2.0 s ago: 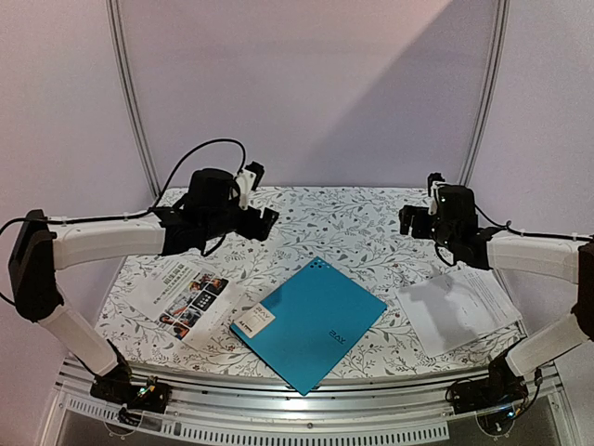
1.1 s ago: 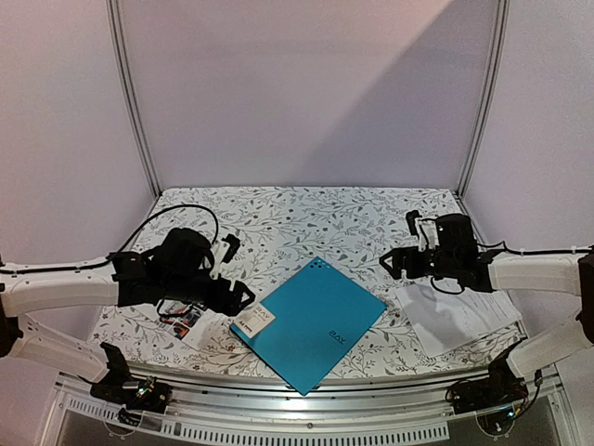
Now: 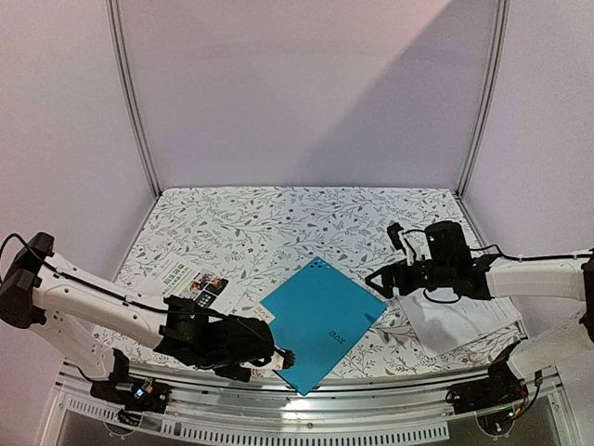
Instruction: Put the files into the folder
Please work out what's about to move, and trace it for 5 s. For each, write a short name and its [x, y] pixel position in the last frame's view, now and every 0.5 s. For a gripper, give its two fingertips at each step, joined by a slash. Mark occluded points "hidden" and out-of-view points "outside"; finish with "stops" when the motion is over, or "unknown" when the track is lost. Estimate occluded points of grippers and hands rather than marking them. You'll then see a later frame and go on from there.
teal folder with black interior: [309, 323] [312, 320] [324, 304] [332, 286] [333, 275] [306, 262] [301, 264] [299, 268] [299, 269] [300, 268] [304, 265]
color brochure with photos: [184, 296] [184, 296] [184, 296] [184, 296] [184, 296] [184, 296] [184, 296] [184, 296] [184, 296] [178, 296] [159, 294]
robot's left gripper: [254, 331]/[248, 366] [275, 332]/[266, 362] [292, 325]/[290, 345] [299, 311]/[299, 312] [288, 281]/[288, 281] [229, 267]/[243, 263] [185, 227]/[214, 214] [219, 265]/[247, 268] [240, 280]/[263, 279] [241, 301]/[262, 298] [212, 295]/[234, 290]
robot's right gripper: [366, 281]/[389, 271] [368, 278]/[393, 267] [374, 270]/[402, 261] [381, 261]/[409, 255] [385, 253]/[414, 252] [383, 255]/[411, 255] [381, 254]/[409, 253] [352, 273]/[380, 264] [328, 324]/[349, 293] [328, 321]/[349, 289] [360, 305]/[386, 280]

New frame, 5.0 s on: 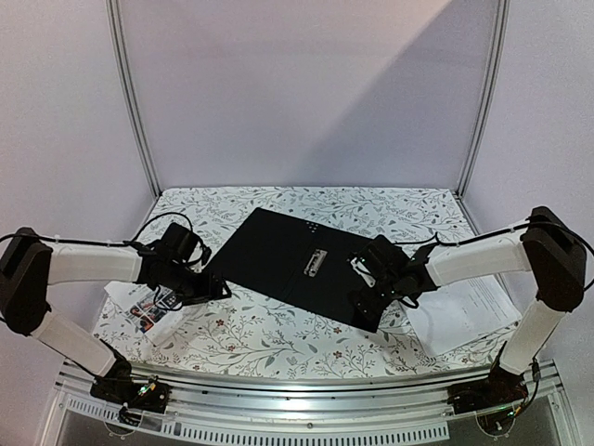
robot's left gripper: [209, 300]/[231, 295] [231, 218]/[258, 212] [221, 232]/[248, 228] [216, 245]/[241, 241] [216, 252]/[240, 250] [223, 278]/[246, 274] [216, 295]/[240, 293] [204, 301]/[229, 300] [228, 238]/[250, 236] [258, 264]/[274, 261] [258, 273]/[274, 270]
robot's right gripper: [359, 305]/[385, 281] [368, 278]/[400, 263] [377, 259]/[409, 258] [369, 266]/[400, 266] [359, 255]/[389, 257] [364, 248]/[393, 248] [361, 254]/[391, 253] [363, 265]/[395, 261] [340, 244]/[367, 239] [317, 263]/[329, 263] [309, 271]/[319, 272]

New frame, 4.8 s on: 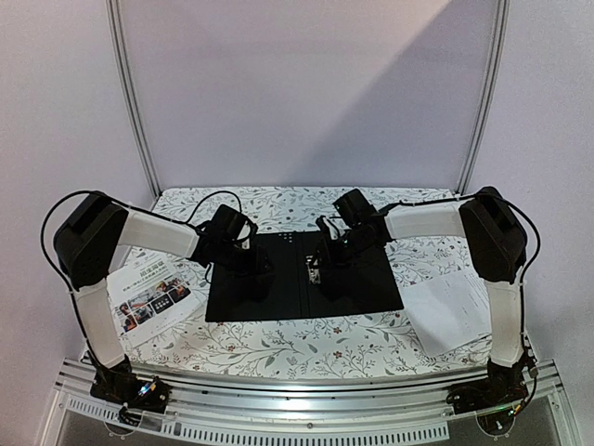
robot's right gripper: [310, 267]/[320, 268] [310, 274]/[315, 275] [311, 279]/[316, 280] [312, 280]/[315, 281] [313, 281]/[315, 282] [317, 282]/[318, 282] [306, 256]/[314, 257] [309, 270]/[315, 271] [311, 278]/[315, 278] [312, 278]/[314, 278] [316, 280]/[316, 280]

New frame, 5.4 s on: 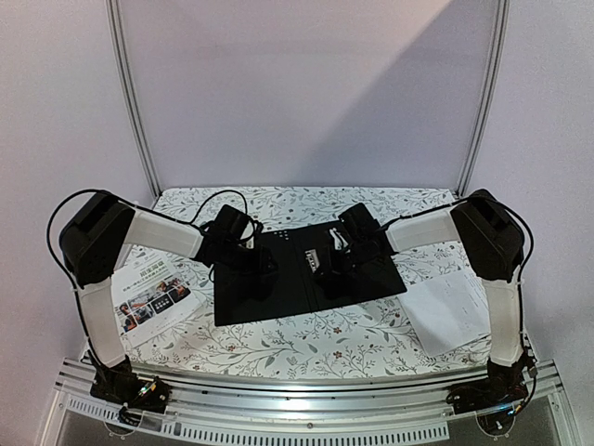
teal folder with black interior: [303, 269] [303, 269] [303, 269] [303, 269] [303, 269] [303, 269] [303, 269] [303, 269] [302, 272] [300, 275] [295, 280]
robot's left gripper: [262, 271]/[277, 269] [262, 270]/[277, 268] [272, 244]/[290, 245] [292, 239]/[316, 242] [298, 264]/[317, 268] [303, 269]/[316, 271] [306, 270]/[315, 271] [304, 268]/[312, 270] [306, 272]/[307, 272] [302, 279]/[302, 279] [299, 286]/[299, 286]
robot's right gripper: [317, 277]/[317, 277] [308, 263]/[314, 266] [330, 232]/[342, 234] [364, 254]/[378, 255] [372, 256]/[387, 258] stops

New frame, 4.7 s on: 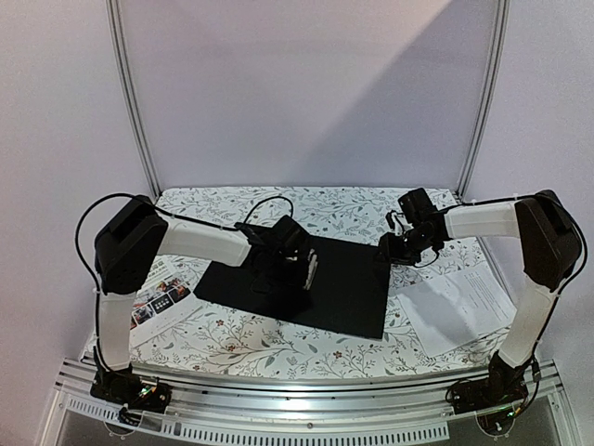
color brochure with photos: [150, 295] [150, 295] [150, 295] [150, 295] [150, 295] [150, 295] [154, 293] [170, 295] stops
robot's left gripper: [301, 282]/[301, 282] [298, 288]/[298, 288] [300, 289]/[300, 289] [288, 243]/[302, 242] [160, 268]/[195, 263] [152, 284]/[183, 274] [168, 291]/[195, 282] [192, 291]/[219, 284] [173, 273]/[204, 265] [119, 292]/[147, 275] [128, 310]/[152, 292]
robot's right gripper: [375, 258]/[389, 260] [376, 256]/[390, 258] [376, 256]/[390, 258] [376, 256]/[391, 258] [315, 256]/[333, 255] [225, 286]/[244, 287] [219, 292]/[237, 298] stops

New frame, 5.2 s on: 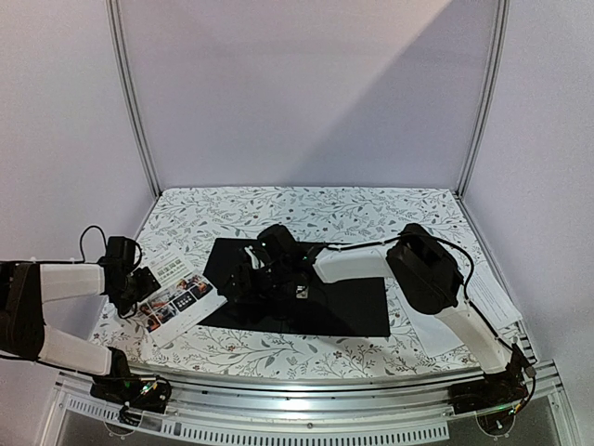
teal folder with black interior: [291, 284] [293, 286] [294, 288] [294, 288] [294, 288] [294, 288] [292, 288] [277, 287] stops
color brochure with photos: [171, 295] [185, 288] [192, 285] [245, 261] [310, 254] [351, 271] [352, 294] [338, 290] [332, 281] stops
robot's left gripper: [133, 304]/[155, 286] [153, 295]/[174, 279] [155, 296]/[176, 279] [150, 276]/[174, 262] [219, 261]/[246, 259] [233, 274]/[260, 277] [230, 279]/[258, 281] [227, 294]/[254, 291] [242, 295]/[270, 300] [251, 300]/[274, 318] [248, 303]/[266, 327]
robot's right gripper: [219, 294]/[235, 302] [219, 295]/[234, 302] [233, 303]/[233, 303] [265, 272]/[266, 272] [332, 277]/[332, 277] [386, 308]/[387, 308] [384, 341]/[385, 341] [370, 332]/[372, 333] [367, 288]/[368, 289] [364, 311]/[374, 315] [354, 297]/[372, 299]

